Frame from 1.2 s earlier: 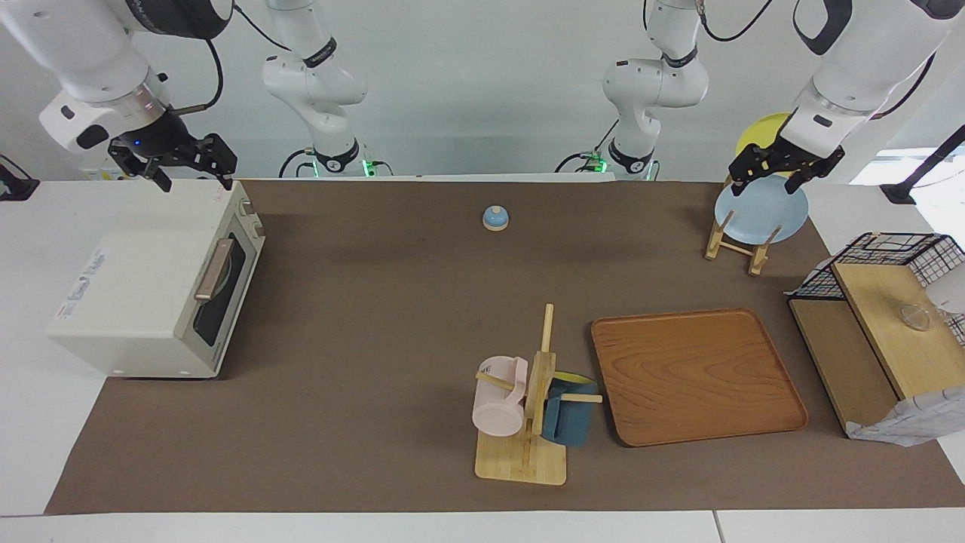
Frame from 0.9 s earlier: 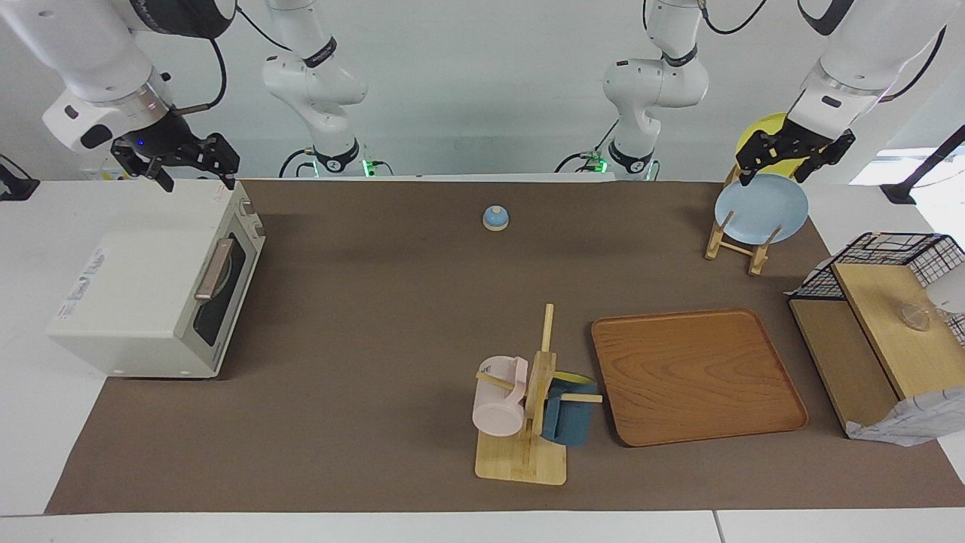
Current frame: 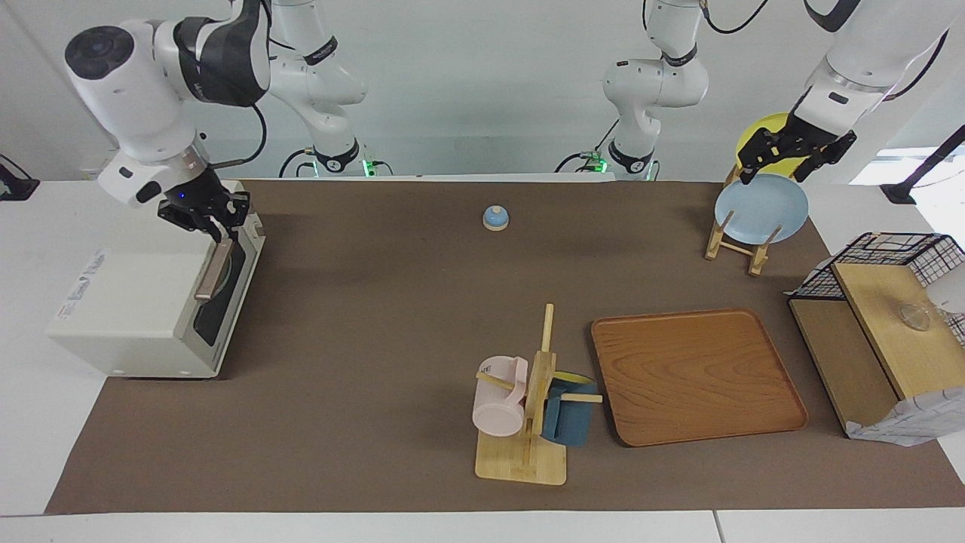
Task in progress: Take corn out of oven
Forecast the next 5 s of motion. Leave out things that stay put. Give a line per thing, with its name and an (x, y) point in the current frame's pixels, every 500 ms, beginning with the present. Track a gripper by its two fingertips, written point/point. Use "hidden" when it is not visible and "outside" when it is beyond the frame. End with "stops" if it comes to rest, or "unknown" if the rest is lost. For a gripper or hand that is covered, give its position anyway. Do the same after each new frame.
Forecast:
toaster oven door: (225, 285) (225, 285) (225, 285) (238, 288) (256, 299) (273, 311) stops
light green plate: hidden hidden hidden (213, 278) (216, 279) (220, 280) (221, 280) (223, 279) (229, 280) (318, 282) (424, 284)
yellow corn cob: hidden hidden hidden (202, 276) (213, 276) (228, 276) (230, 275) (231, 275) (234, 277) (321, 279) (425, 281)
robot's right gripper: (217, 240)/(234, 238) (221, 259)/(222, 259) (219, 263)/(219, 263) (242, 270)/(242, 270) (313, 322)/(313, 322) (323, 327)/(332, 326) (262, 295)/(289, 297) (261, 288)/(286, 290) (269, 287)/(284, 287) (304, 287)/(306, 287) (478, 281)/(480, 282)

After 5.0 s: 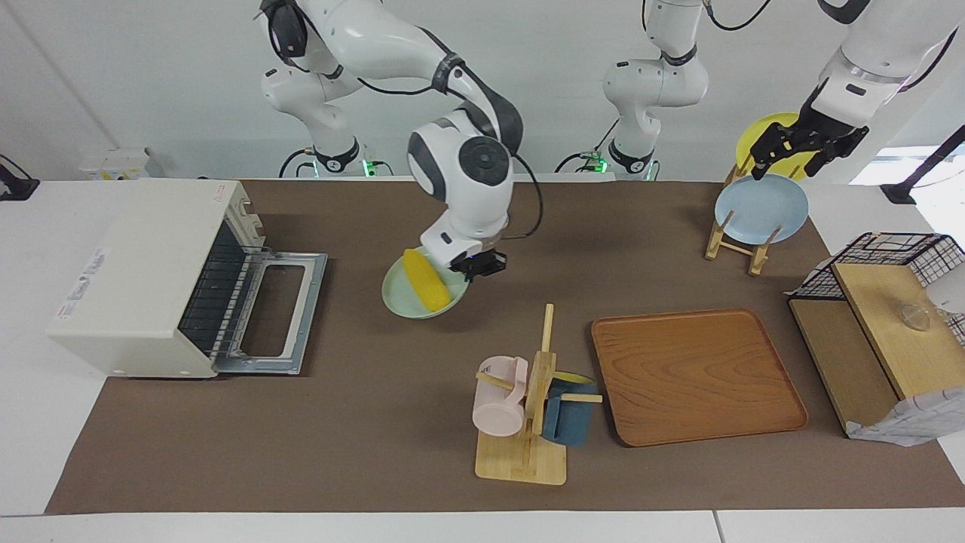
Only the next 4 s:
toaster oven door: (274, 312) (274, 312) (274, 312) (274, 312) (274, 312) (272, 310) (256, 298) (227, 285) (225, 285)
light green plate: (424, 284) (496, 300) stops
yellow corn cob: (425, 281) (495, 297) (498, 300) (498, 300) (503, 302) (538, 308) (649, 335) (704, 383) (704, 385)
robot's left gripper: (759, 176)/(808, 172) (759, 176)/(808, 172) (723, 201)/(769, 195) (530, 281)/(568, 273) (482, 310)/(513, 301) (516, 314)/(537, 305) (656, 358)/(678, 350) (696, 393)/(731, 385) (743, 264)/(791, 254)
robot's right gripper: (478, 281)/(480, 282) (531, 300)/(537, 301) (476, 321)/(501, 327) (351, 336)/(352, 336) (319, 327)/(319, 327) (312, 321)/(312, 321) (275, 294)/(276, 294) (208, 267)/(210, 267) (176, 217)/(220, 214)

